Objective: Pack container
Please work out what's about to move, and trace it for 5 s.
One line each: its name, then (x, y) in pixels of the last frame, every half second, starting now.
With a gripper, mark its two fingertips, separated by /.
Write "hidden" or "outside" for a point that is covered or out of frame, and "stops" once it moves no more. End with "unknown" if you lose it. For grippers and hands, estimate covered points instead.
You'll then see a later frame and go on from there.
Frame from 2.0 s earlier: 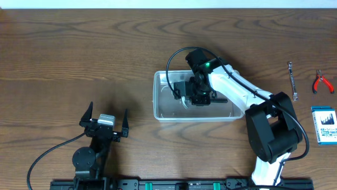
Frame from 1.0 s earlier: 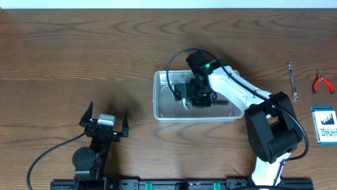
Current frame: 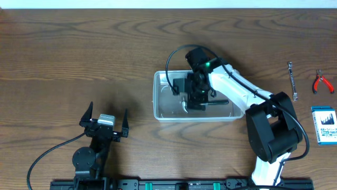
robot's right gripper: (190, 110)/(191, 87) (183, 84)/(187, 58) (206, 56)/(225, 22) (278, 53)/(321, 47) (310, 61)/outside (304, 70)/(333, 72) (291, 74)/(315, 73) (286, 81)/(309, 82) (284, 84)/(307, 85) stops

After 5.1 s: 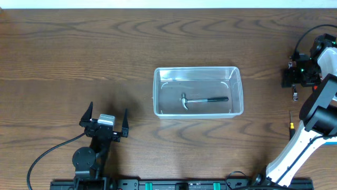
silver wrench: (292, 81) (292, 81) (293, 82) (294, 55) (240, 38) (196, 58) (189, 76) (189, 85) (190, 88) (191, 92) (193, 93)
robot's right gripper: (284, 86)/(304, 85) (289, 85)/(299, 85) (294, 84)/(294, 84) (297, 61)/(297, 61) (244, 38)/(245, 38) (196, 60)/(196, 60) (193, 82)/(193, 82) (195, 90)/(195, 90) (195, 91)/(195, 90) (195, 94)/(195, 94) (196, 97)/(196, 91)

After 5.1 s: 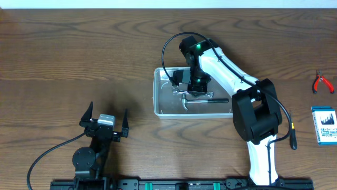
robot's right gripper: (196, 97)/(196, 90) (194, 100)/(199, 79) (209, 79)/(227, 55) (262, 91)/(294, 84) (269, 105)/(299, 105) (272, 106)/(301, 103) (278, 110)/(305, 106) (284, 111)/(312, 107) (286, 125)/(315, 125) (280, 129)/(307, 128) (280, 134)/(306, 134)

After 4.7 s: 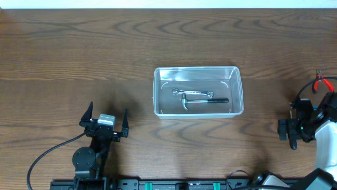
black and yellow screwdriver: (292, 131) (292, 131) (292, 131) (292, 131) (292, 131) (292, 131) (292, 131) (292, 131) (292, 131) (292, 131) (294, 117)
robot's right gripper: (279, 131)/(306, 130) (279, 135)/(305, 135) (279, 132)/(304, 133) (277, 131)/(301, 132) (278, 132)/(302, 132) (280, 131)/(304, 132) (280, 131)/(305, 133) (285, 131)/(300, 133) (288, 132)/(295, 132) (290, 132)/(293, 132) (291, 129)/(294, 130)

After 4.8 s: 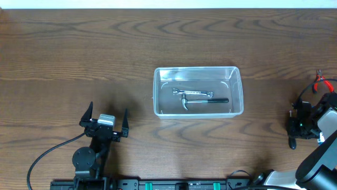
black and yellow screwdriver: (292, 131) (296, 95) (263, 65) (223, 63) (210, 72) (208, 77) (207, 82) (206, 90) (205, 95) (205, 98) (205, 98)
robot's right gripper: (290, 132)/(293, 132) (300, 103)/(303, 103) (263, 57)/(266, 55) (217, 67)/(218, 64) (209, 81)/(210, 79) (209, 84)/(210, 81) (208, 84)/(207, 81) (208, 94)/(207, 90) (207, 97)/(206, 94) (207, 103)/(206, 93) (205, 98)/(205, 76)

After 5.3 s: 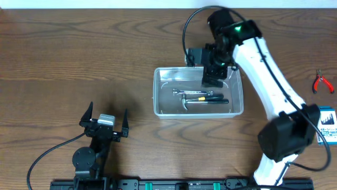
robot's right gripper: (205, 86)/(207, 61) (259, 58)/(289, 35) (282, 58)/(320, 53) (298, 58)/(329, 63) (309, 67)/(335, 76) (318, 68)/outside (307, 76)/(331, 82) (308, 73)/(331, 79) (304, 75)/(327, 83) (302, 77)/(324, 86) (302, 78)/(322, 86)

